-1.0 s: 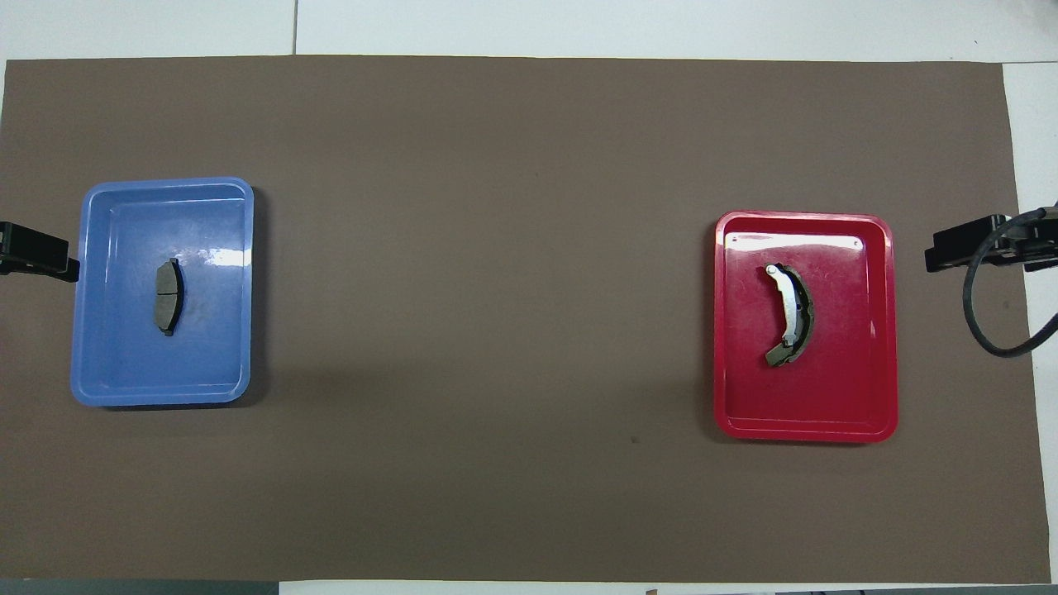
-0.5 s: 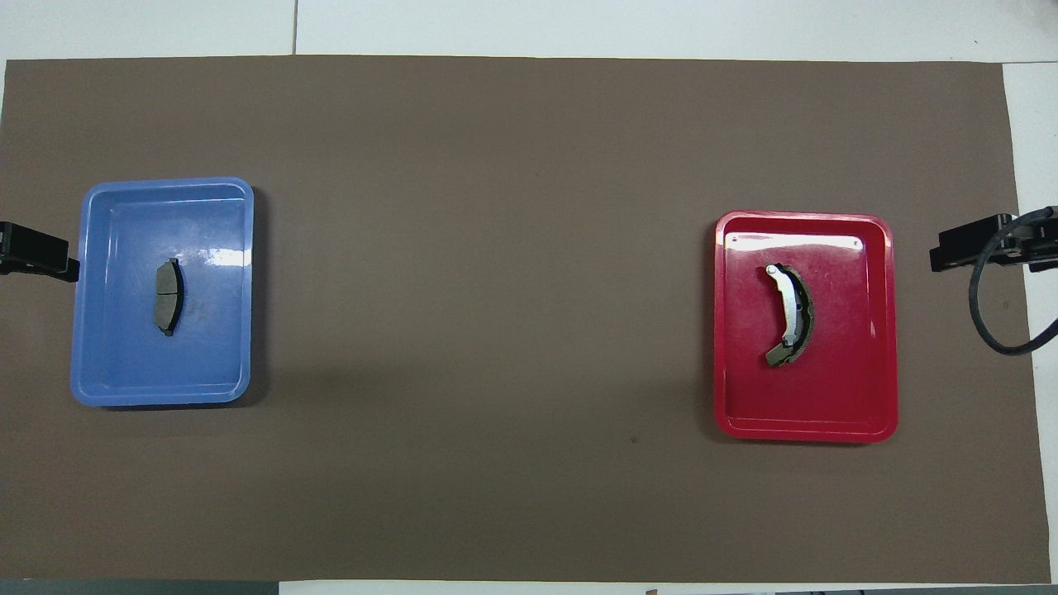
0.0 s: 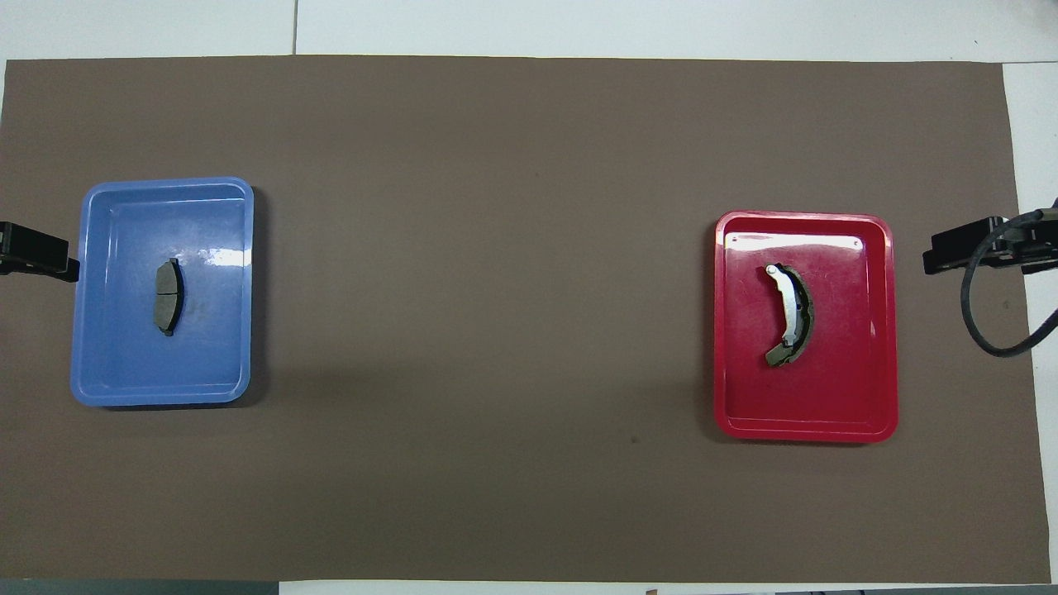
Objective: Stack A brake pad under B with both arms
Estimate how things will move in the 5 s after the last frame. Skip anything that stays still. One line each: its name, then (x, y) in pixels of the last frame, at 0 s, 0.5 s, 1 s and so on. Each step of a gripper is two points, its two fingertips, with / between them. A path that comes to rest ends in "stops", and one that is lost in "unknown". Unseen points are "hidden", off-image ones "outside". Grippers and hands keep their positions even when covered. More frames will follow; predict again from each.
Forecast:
small dark brake pad: (169, 296) (169, 296) (169, 296) (169, 296) (169, 296) (169, 296) (169, 296) (165, 294) (211, 281) (345, 270) hidden
curved brake shoe with silver rib: (792, 314) (792, 314) (792, 314) (792, 314) (792, 313) (803, 299) (814, 277) stops
robot's left gripper: (66, 270)/outside (62, 273)/outside (72, 256)/outside (164, 270)/(96, 270) (195, 290)/(135, 289) (179, 299)/(121, 297) (185, 299)/(131, 297) (175, 298)/(148, 298) (175, 274)/(149, 273) (355, 266)/(329, 268) (478, 302)/(454, 303)
robot's right gripper: (1024, 261)/(933, 262) (946, 267)/(869, 267) (857, 297)/(795, 298) (827, 304)/(772, 306) (810, 306)/(778, 307) (817, 292)/(790, 293) (835, 266)/(806, 267) stops

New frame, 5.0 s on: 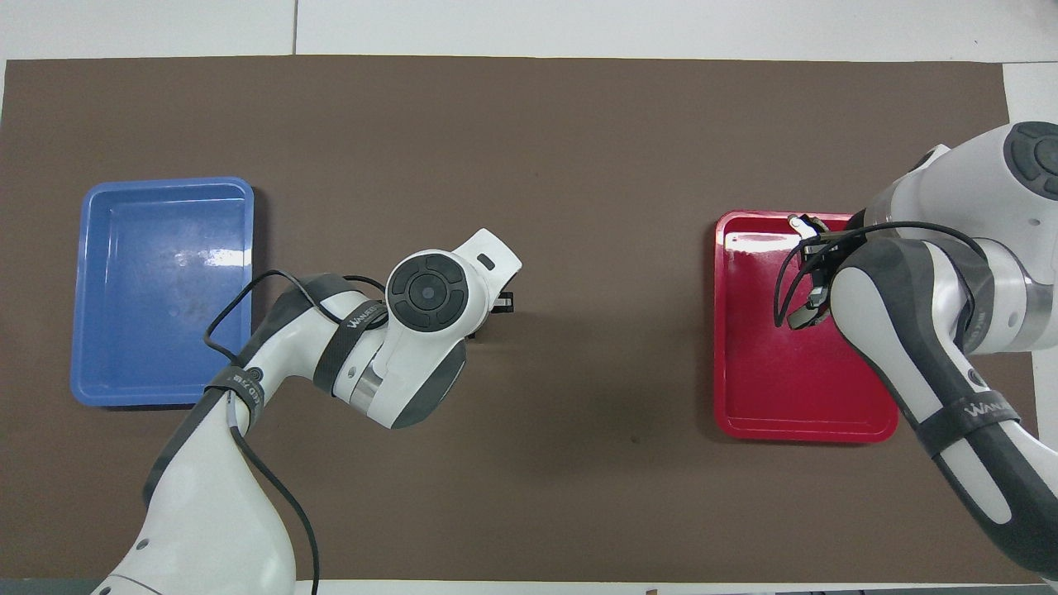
curved brake shoe with silver rib: (817, 273) (814, 273) (656, 278) hidden hidden hidden hidden (473, 301) stops
robot's left gripper: (478, 302)/(454, 303) (486, 288)/(433, 291) (387, 247)/(325, 255) (230, 246)/(159, 252) (97, 243)/(13, 248) (65, 253)/outside (55, 253)/outside (100, 252)/(10, 252) (101, 261)/(13, 263) (99, 270)/(11, 271) (87, 270)/outside
robot's right gripper: (834, 265)/(805, 266) (833, 264)/(804, 266) (698, 254)/(668, 255) (523, 277)/(495, 280) (490, 282)/(464, 286) (492, 289)/(466, 293) (496, 290)/(455, 296) (685, 219)/(613, 212) (975, 244)/(889, 235) outside/(991, 272) outside/(999, 263)

